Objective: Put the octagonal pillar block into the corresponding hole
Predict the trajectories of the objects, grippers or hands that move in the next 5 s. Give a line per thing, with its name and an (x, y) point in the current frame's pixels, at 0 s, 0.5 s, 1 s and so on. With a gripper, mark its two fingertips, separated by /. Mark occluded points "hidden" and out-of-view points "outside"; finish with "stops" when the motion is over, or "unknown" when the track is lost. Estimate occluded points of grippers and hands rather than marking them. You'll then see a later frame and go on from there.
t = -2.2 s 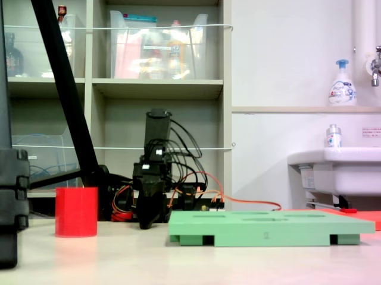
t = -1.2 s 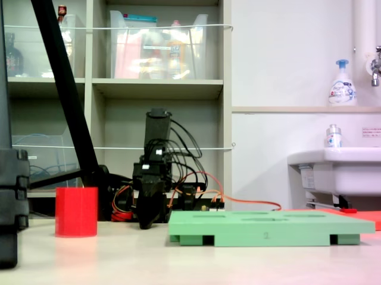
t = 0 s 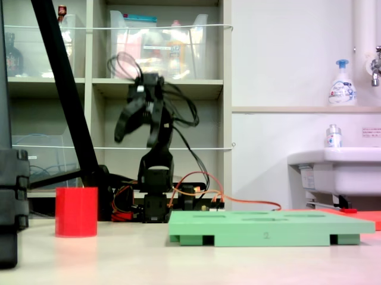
red octagonal pillar block: (76, 212) (76, 212) (76, 212) (76, 212) (76, 212) (80, 211) (85, 210) (87, 210) (151, 174) (214, 147) (261, 161)
black robot gripper: (118, 141)/(149, 146) (83, 135)/(132, 159) (59, 145)/(118, 177) (43, 165)/(111, 196) (29, 185)/(108, 213) (42, 191)/(107, 212) (61, 195)/(108, 206) (63, 195)/(110, 205) (128, 164)/(173, 166) (190, 142)/(234, 136) (236, 157)/(281, 148)

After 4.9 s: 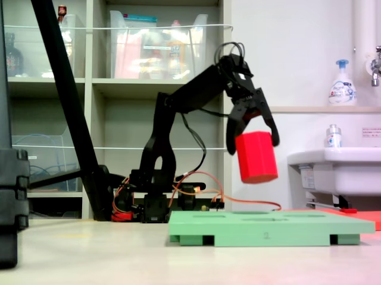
red octagonal pillar block: (257, 157) (280, 174) (284, 181) (289, 182) (294, 187) (299, 191) (301, 197) (301, 197) (302, 200) (305, 211) (305, 211)
black robot gripper: (232, 154)/(276, 145) (253, 171)/(299, 161) (258, 178)/(305, 167) (262, 180)/(309, 170) (265, 184)/(313, 174) (271, 190)/(318, 180) (273, 195)/(320, 185) (273, 195)/(320, 186) (275, 197)/(323, 188) (277, 202)/(329, 196) (246, 185)/(312, 191)

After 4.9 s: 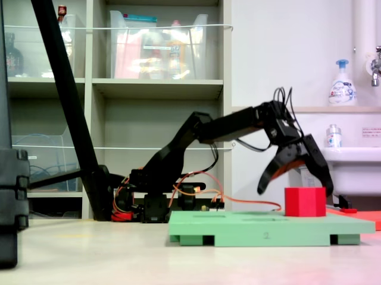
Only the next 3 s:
black robot gripper: (260, 193)/(329, 196) (190, 154)/(244, 172) (121, 115)/(158, 148) (116, 163)/(127, 201) (141, 226)/(146, 226) stops

